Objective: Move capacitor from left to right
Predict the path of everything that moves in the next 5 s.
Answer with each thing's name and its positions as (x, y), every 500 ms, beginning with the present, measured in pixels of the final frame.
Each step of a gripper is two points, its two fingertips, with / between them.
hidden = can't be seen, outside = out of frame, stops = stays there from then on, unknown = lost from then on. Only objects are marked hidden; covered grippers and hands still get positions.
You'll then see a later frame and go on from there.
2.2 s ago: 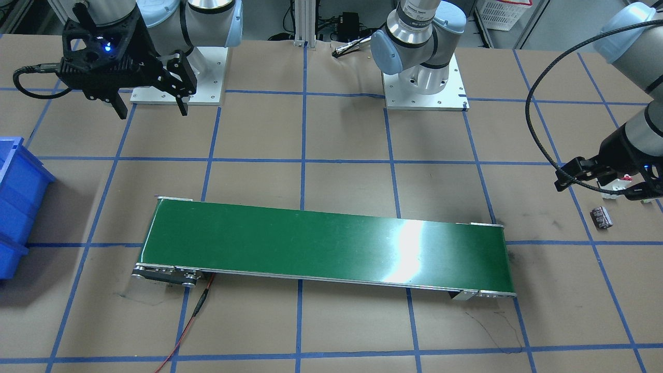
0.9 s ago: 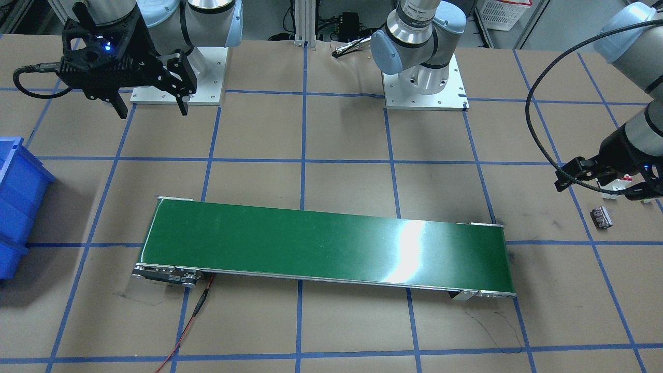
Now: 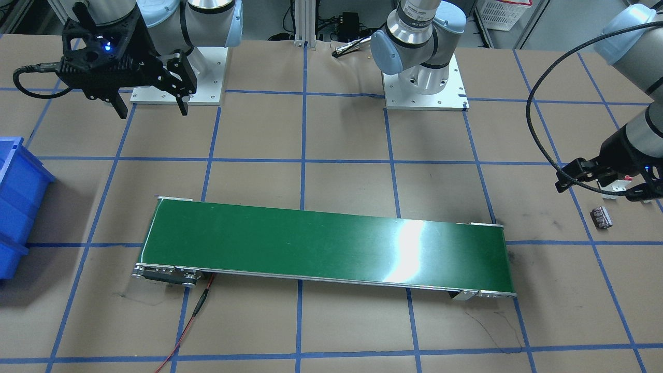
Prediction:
right gripper: (560, 192)/(606, 188) (574, 198)/(615, 195) (591, 207)/(620, 205) (597, 213)/(619, 211) (594, 216)/(615, 214) (592, 218)/(612, 215) (590, 220)/(609, 216) (588, 221)/(607, 216) stops

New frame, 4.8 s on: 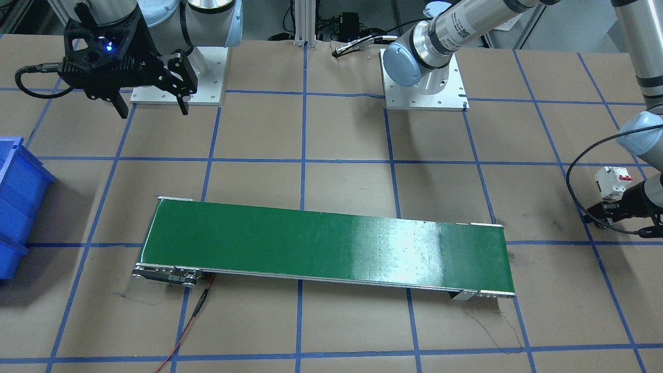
dark cylindrical capacitor: (601, 218) (599, 218) (582, 219) (566, 220) (549, 222) (515, 229) (490, 235) (485, 242) (479, 249) (473, 255) (456, 255)
left gripper: (186, 114)/(126, 118) (186, 114)/(126, 118) (186, 115)/(126, 118) (186, 115)/(126, 119) (186, 116)/(126, 119) (186, 116)/(126, 119) (186, 116)/(126, 119) (187, 116)/(127, 119) (187, 116)/(127, 119) (187, 116)/(127, 119) (190, 139)/(145, 139)
right gripper: (587, 221)/(605, 217) (594, 224)/(600, 210) (579, 226)/(581, 211) (563, 228)/(562, 211) (546, 230)/(543, 212) (512, 237)/(508, 218) (488, 244)/(483, 225) (481, 250)/(476, 232) (469, 256)/(464, 237) (456, 261)/(453, 243) (446, 237)/(456, 223)

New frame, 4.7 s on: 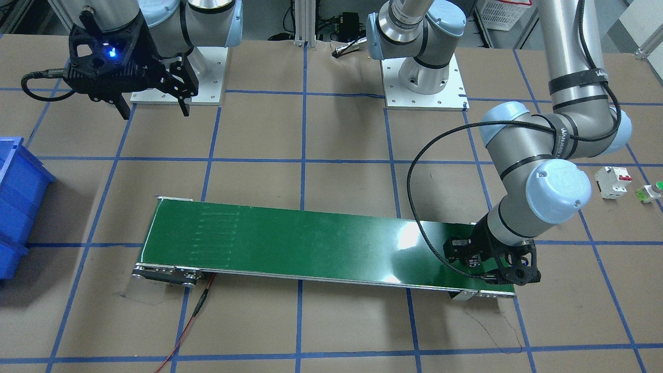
dark cylindrical capacitor: (470, 257) (448, 254) (425, 252) (403, 250) (382, 248) (361, 246) (341, 244) (321, 242) (300, 241) (279, 239) (259, 237)
left gripper: (187, 116)/(127, 119) (191, 153)/(156, 151) (194, 191)/(184, 183) (200, 213)/(201, 201) (207, 221)/(208, 207) (215, 230)/(215, 212) stops
right gripper: (452, 263)/(449, 245) (442, 220)/(461, 210) (432, 178)/(474, 175) (429, 155)/(481, 156) (430, 150)/(484, 152) (432, 145)/(486, 148) stops

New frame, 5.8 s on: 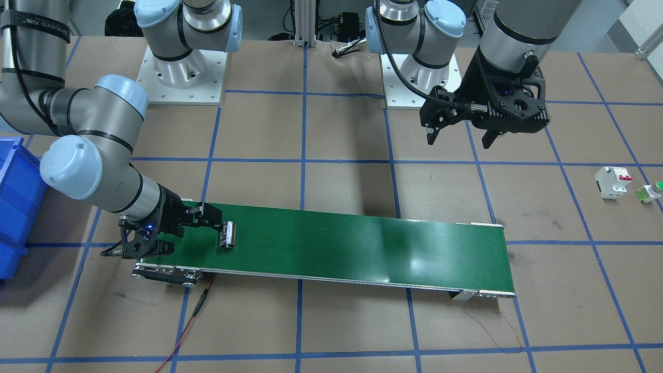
dark cylindrical capacitor: (227, 234) (213, 235) (200, 235) (195, 237) hidden hidden hidden hidden hidden hidden hidden
left gripper: (221, 231)/(220, 212) (212, 236)/(213, 219) (203, 241)/(206, 226) (197, 245)/(201, 227) outside outside outside outside outside outside outside

